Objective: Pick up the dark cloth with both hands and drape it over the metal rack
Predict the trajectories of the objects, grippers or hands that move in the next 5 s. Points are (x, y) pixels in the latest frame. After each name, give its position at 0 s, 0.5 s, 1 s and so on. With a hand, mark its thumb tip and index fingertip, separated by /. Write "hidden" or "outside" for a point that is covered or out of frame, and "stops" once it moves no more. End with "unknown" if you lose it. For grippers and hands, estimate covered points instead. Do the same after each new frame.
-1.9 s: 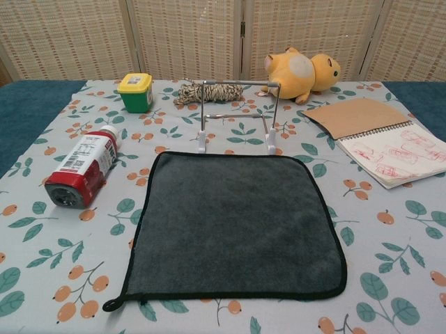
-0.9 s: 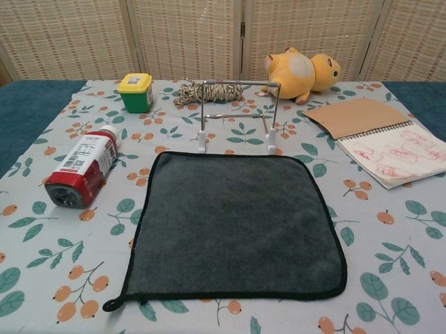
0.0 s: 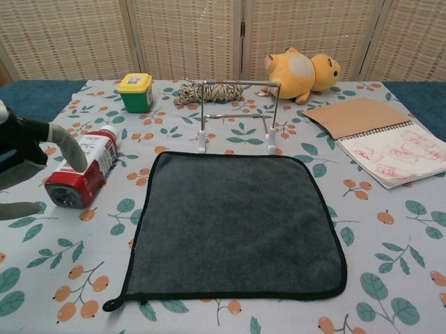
left robot hand: (38, 207)/(82, 168) (91, 252)/(139, 216) (118, 278)/(166, 248) (121, 287)/(168, 258) (127, 293)/(171, 265) (138, 288)/(173, 267) (150, 278)/(169, 267) (152, 273)/(166, 265) stops
right robot hand: outside outside outside outside outside outside outside outside (404, 258)/(371, 214) (359, 280)/(335, 243) (338, 288)/(317, 256)

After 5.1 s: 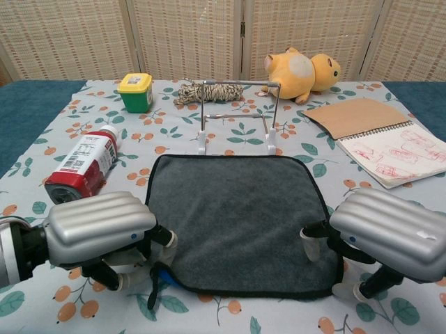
dark grey and blue cloth: (242, 227) (237, 223) (236, 207) (233, 163) (249, 115) (255, 93) (247, 86) (237, 83) (240, 81) (240, 89) (245, 116)
left robot hand: (151, 273)/(164, 265) (149, 269)/(162, 262) (152, 235)/(164, 221) (174, 125)/(185, 111) (197, 55)/(204, 38) (199, 19)/(204, 2) (190, 15)/(194, 0) (180, 10)/(185, 0) (189, 6)/(194, 0) (181, 18)/(187, 3) (174, 43)/(182, 12)
right robot hand: (334, 289)/(314, 258) (317, 271)/(309, 258) (314, 241)/(306, 228) (308, 144)/(306, 132) (311, 54)/(312, 38) (311, 21)/(314, 5) (296, 15)/(299, 1) (289, 31)/(292, 17) (293, 23)/(296, 10) (291, 37)/(290, 16) (295, 60)/(285, 6)

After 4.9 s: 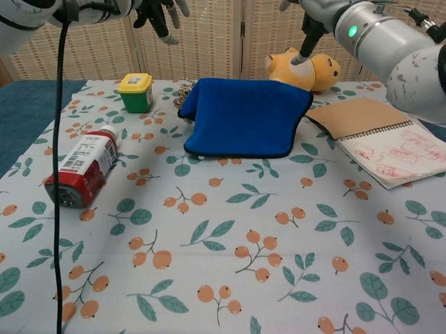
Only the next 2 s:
left robot hand: (176, 42)/(187, 14) (152, 50)/(152, 8) (83, 62)/(93, 25) (0, 80)/(10, 42) outside
right robot hand: (293, 62)/(282, 8) (314, 58)/(309, 8) (376, 73)/(373, 49) (445, 78)/(445, 56) outside

